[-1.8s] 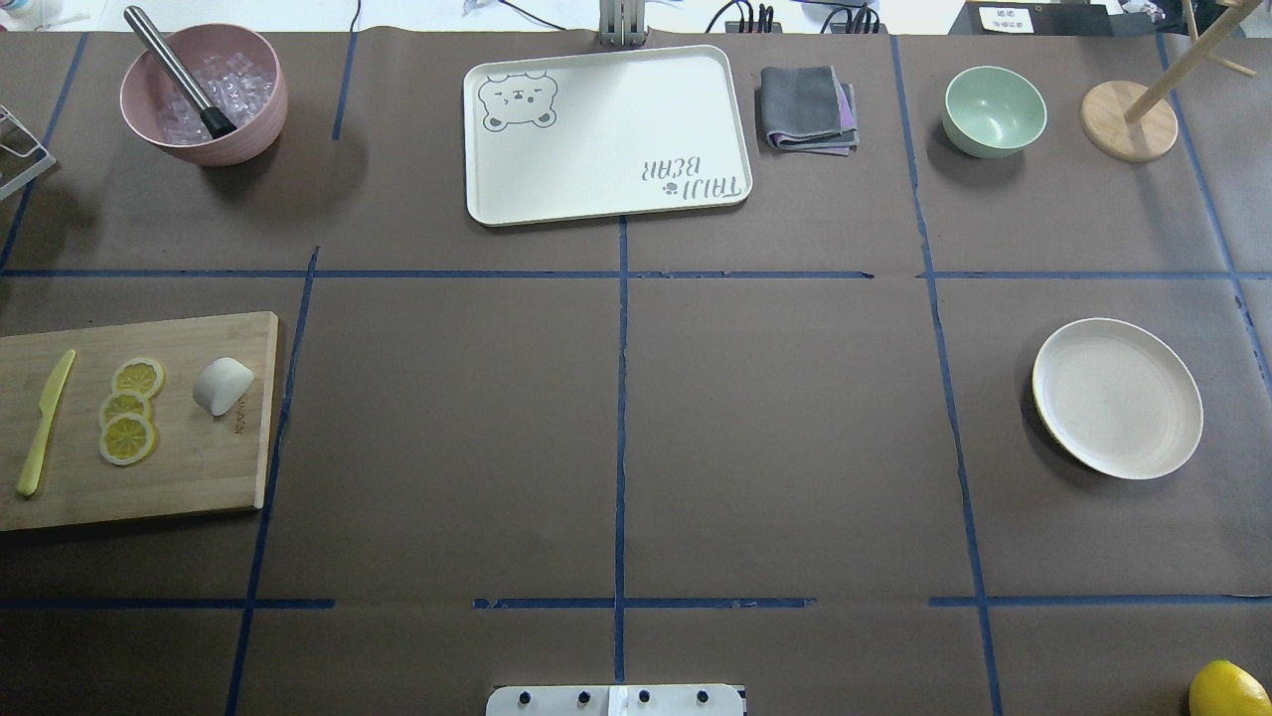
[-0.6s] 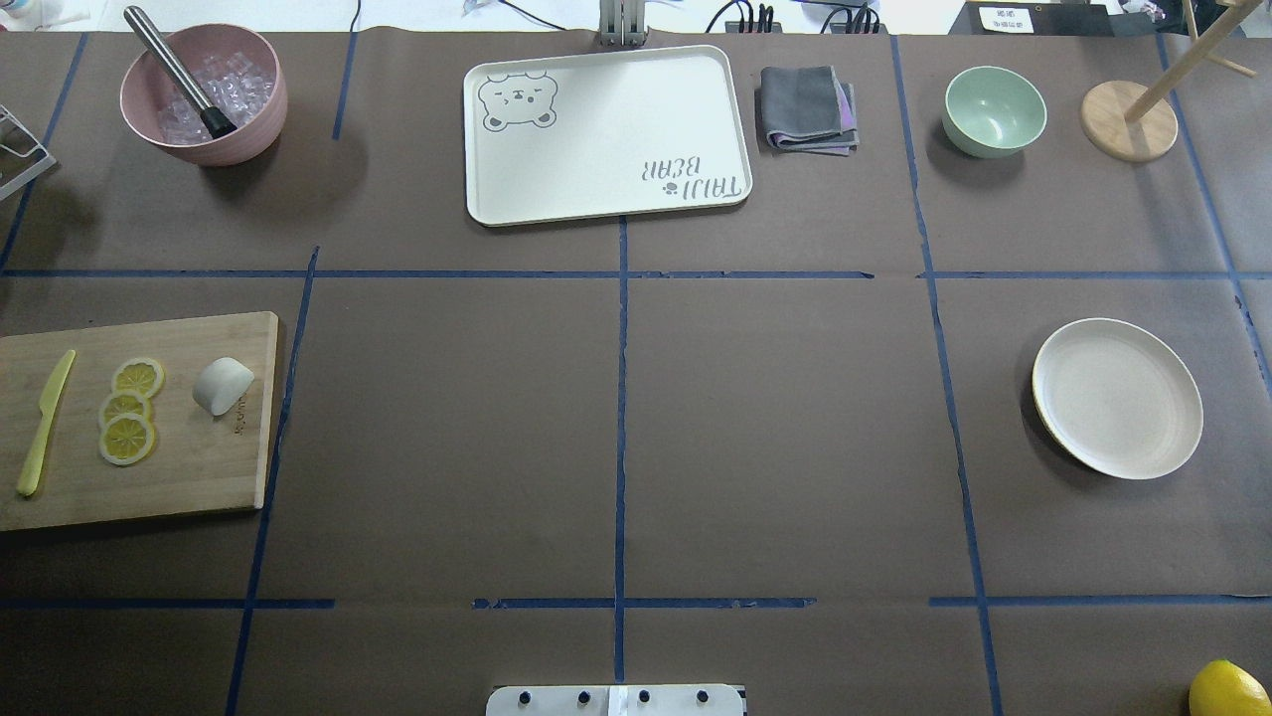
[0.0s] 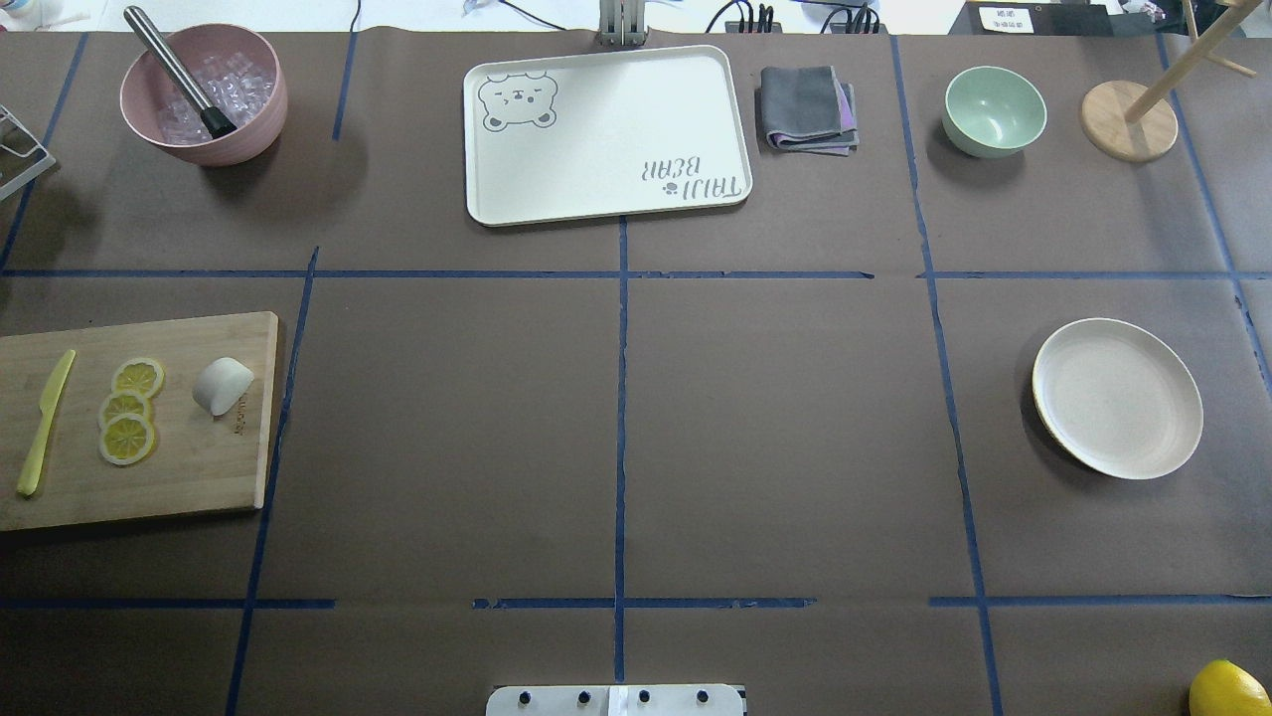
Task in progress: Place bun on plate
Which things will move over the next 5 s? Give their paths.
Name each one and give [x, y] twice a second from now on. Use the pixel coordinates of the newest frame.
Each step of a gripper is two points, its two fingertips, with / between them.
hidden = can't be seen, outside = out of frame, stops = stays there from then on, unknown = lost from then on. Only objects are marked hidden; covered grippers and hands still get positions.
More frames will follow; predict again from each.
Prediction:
round white plate: [1117, 398] [1117, 398] [1117, 398] [1116, 398] [1113, 398] [1111, 398] [1082, 346] [1001, 301] [813, 288] [709, 328] [627, 361]
robot's right gripper: outside [1227, 298]/outside [1167, 358]/[1237, 362] [1169, 386]/[1240, 390] [1163, 397]/[1230, 400] [1179, 399]/[1190, 399] [1181, 382]/[1184, 382] [1090, 302]/[1092, 303] [872, 316]/[875, 318] [729, 372]/[732, 374] [706, 382]/[709, 384]

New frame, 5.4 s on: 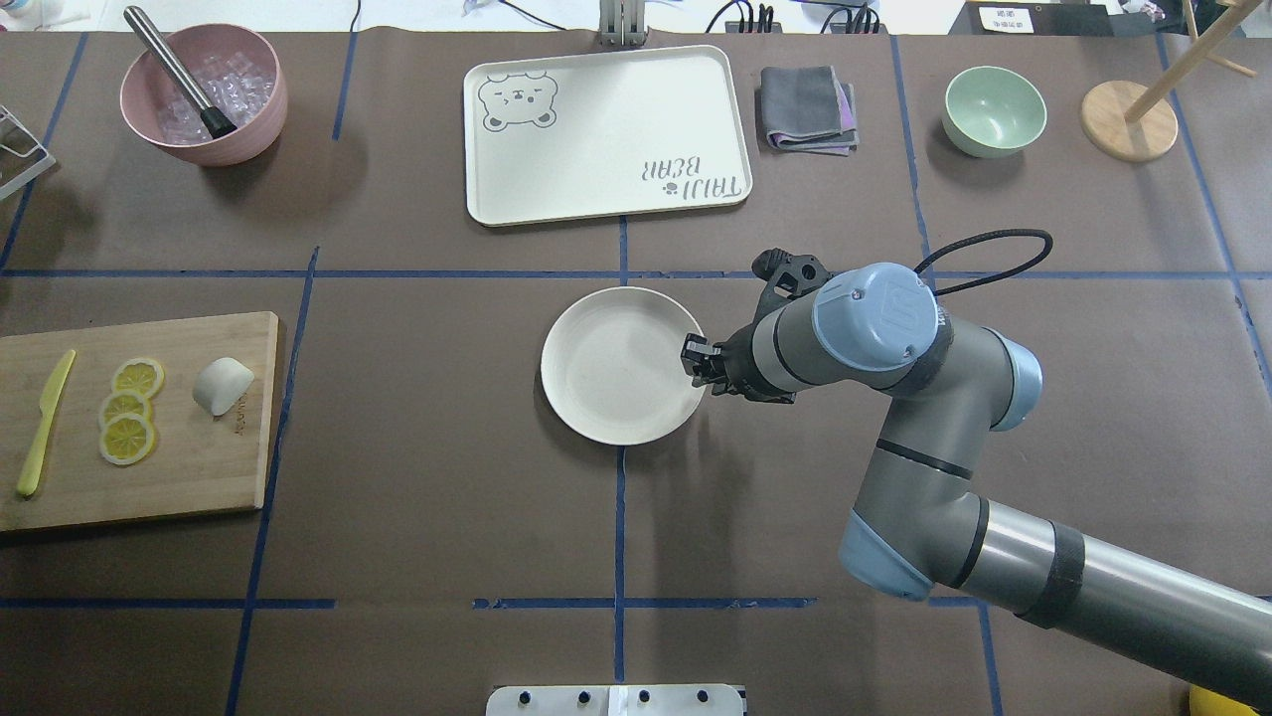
robot's left gripper: outside outside outside [62, 352]/[140, 356] [166, 401]/[242, 405] [180, 403]/[254, 409] [188, 398]/[261, 405] [186, 392]/[257, 401] [186, 386]/[251, 394] [194, 377]/[240, 382] [205, 374]/[241, 378]
robot's right gripper: [702, 379]/[712, 383] [708, 323]/[772, 353] [802, 261]/[878, 283] [951, 229]/[1032, 231] [1084, 226]/[1163, 218] [1103, 230]/[1183, 222] stops

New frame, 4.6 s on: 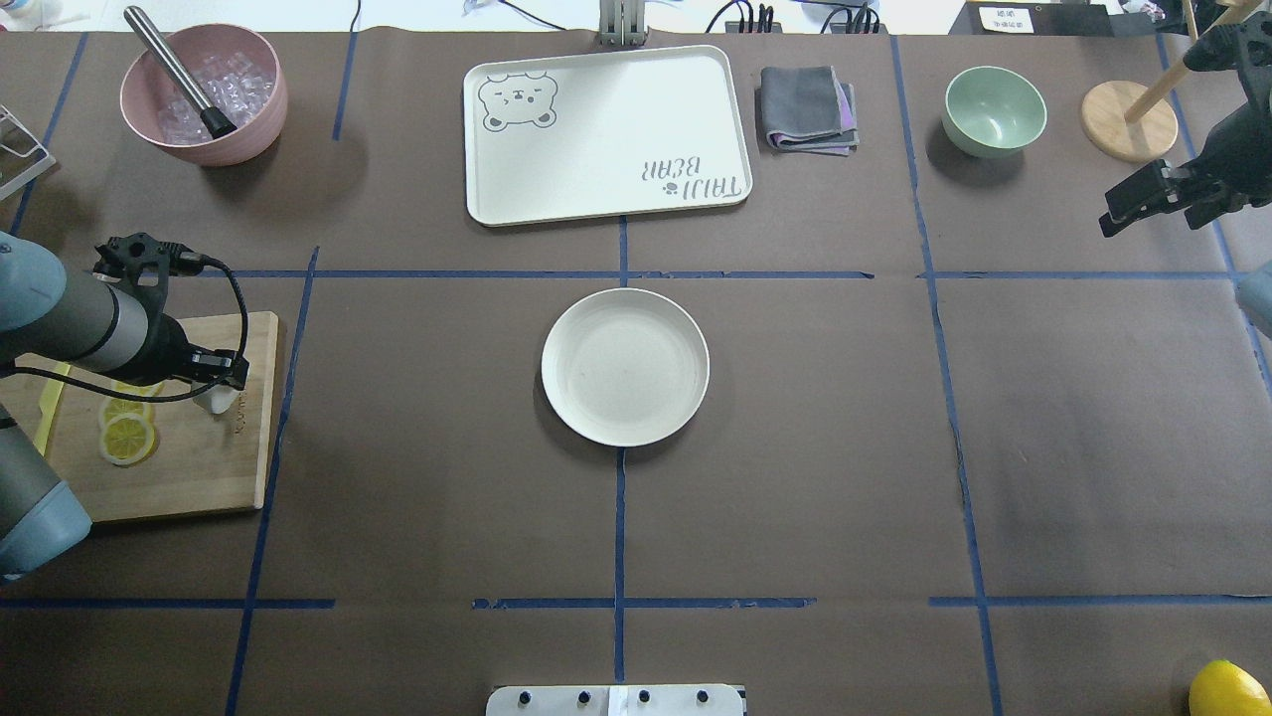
white bun: [223, 386] [224, 382] [228, 368] [351, 365] [474, 362] [591, 360] [624, 364] stops
robot's left gripper: [198, 376]/[241, 380] [205, 374]/[241, 378] [213, 357]/[232, 358] [267, 303]/[288, 303] [431, 331]/[452, 328] [576, 351]/[595, 346] [612, 356]/[631, 350] [615, 362]/[639, 356] [585, 355]/[656, 340] [453, 292]/[534, 290] [222, 233]/[310, 245]
robot's right gripper: [1106, 230]/[1185, 222] [1105, 229]/[1185, 222] [1109, 225]/[1189, 219] [1124, 220]/[1206, 214] [1178, 226]/[1260, 218] outside outside outside outside outside outside

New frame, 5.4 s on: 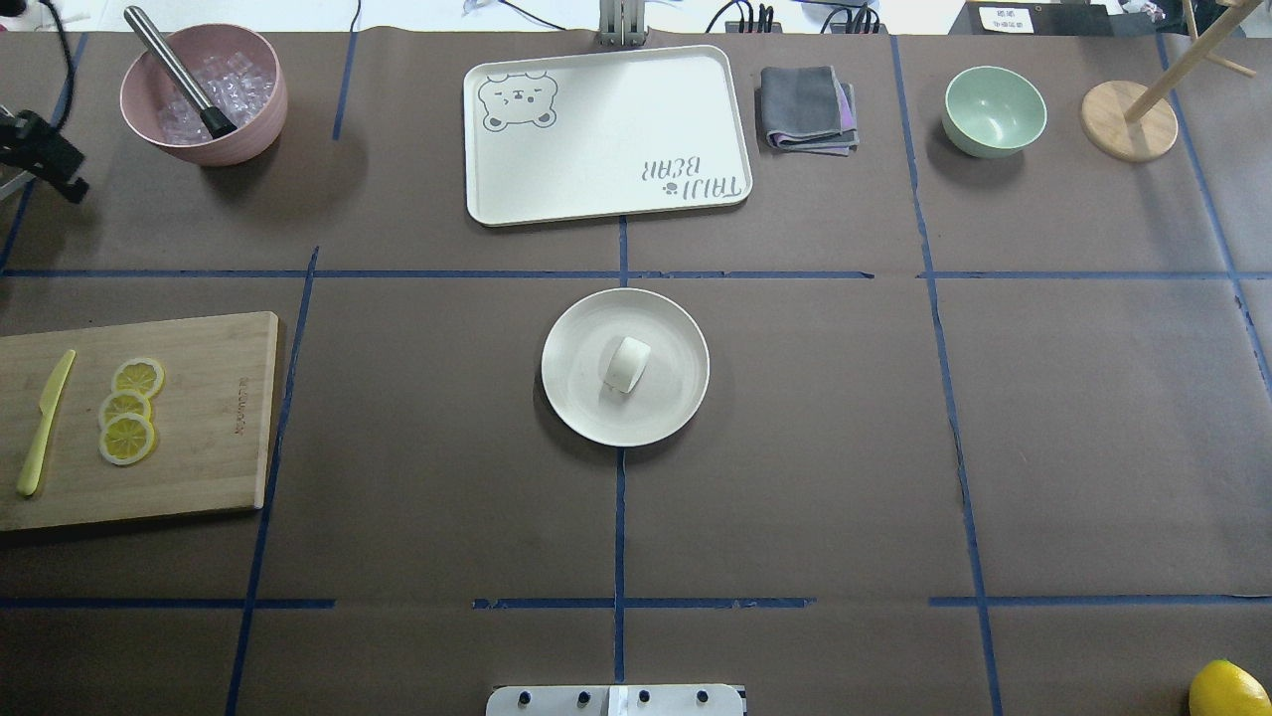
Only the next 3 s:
robot's left gripper: outside/[81, 197] outside outside outside stops

